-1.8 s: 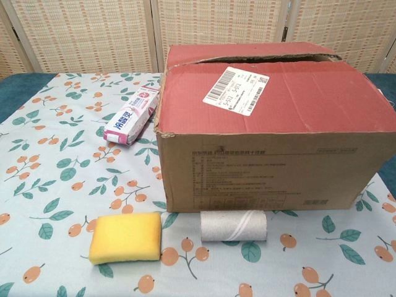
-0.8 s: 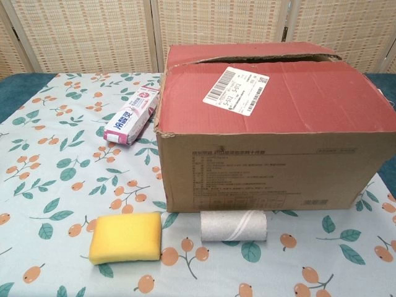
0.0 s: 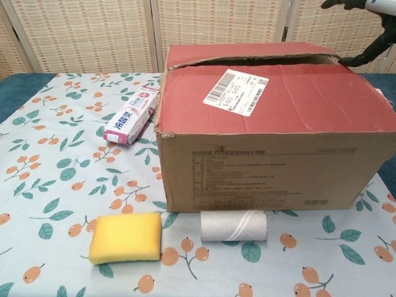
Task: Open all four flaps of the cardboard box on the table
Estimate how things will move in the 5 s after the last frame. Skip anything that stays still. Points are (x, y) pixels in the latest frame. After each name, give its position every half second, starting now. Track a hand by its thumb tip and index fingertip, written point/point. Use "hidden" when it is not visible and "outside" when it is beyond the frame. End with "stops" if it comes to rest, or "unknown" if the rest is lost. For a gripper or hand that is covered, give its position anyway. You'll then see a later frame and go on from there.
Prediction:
cardboard box with red flaps: (267, 126) (267, 126) (266, 120) (266, 118) (266, 121) (267, 126) (267, 126) (267, 126) (267, 126) (268, 125) (272, 115)
right robot hand: (339, 61)/(322, 7) (317, 64)/(301, 12) (308, 19)/(296, 0) outside outside (315, 8)/(304, 0) (346, 24)/(330, 0) (332, 47)/(315, 8) (321, 62)/(311, 30) (333, 56)/(317, 27) (348, 18)/(337, 5)

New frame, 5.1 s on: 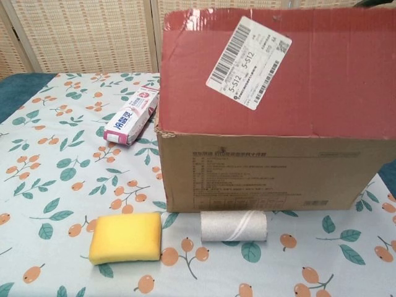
cardboard box with red flaps: (272, 113) (269, 122) (267, 126) (270, 142) (271, 147) stops
right robot hand: (351, 9)/(342, 0) outside outside outside outside (332, 59)/(326, 45) (299, 64)/(304, 49) (254, 74)/(271, 64) (242, 83)/(256, 78) (244, 89)/(259, 84) (258, 77)/(273, 72)

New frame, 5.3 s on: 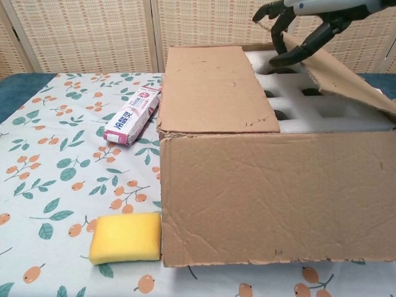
right robot hand: (270, 62)/(285, 58) (369, 0)/(384, 0) outside outside outside outside outside outside outside outside outside
left robot hand: outside outside outside outside outside (38, 26)/(53, 5) (82, 1)/(133, 9) (102, 1)/(144, 13) (112, 4)/(155, 20) (171, 10)/(199, 42) (222, 27)/(231, 63)

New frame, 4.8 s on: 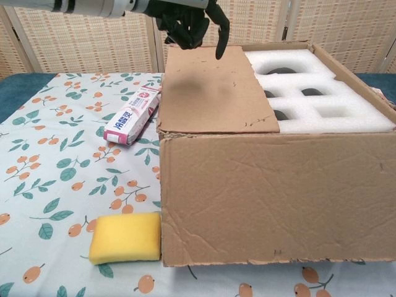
cardboard box with red flaps: (273, 148) (273, 148) (273, 148) (273, 148) (270, 148) (269, 148) (269, 146) (268, 145) (267, 147) stops
left robot hand: (205, 22)/(218, 58) (246, 35)/(251, 69) (259, 46)/(260, 78) (260, 57)/(260, 86) (251, 54)/(253, 76) (240, 29)/(246, 45) (228, 7)/(237, 19) outside outside outside outside

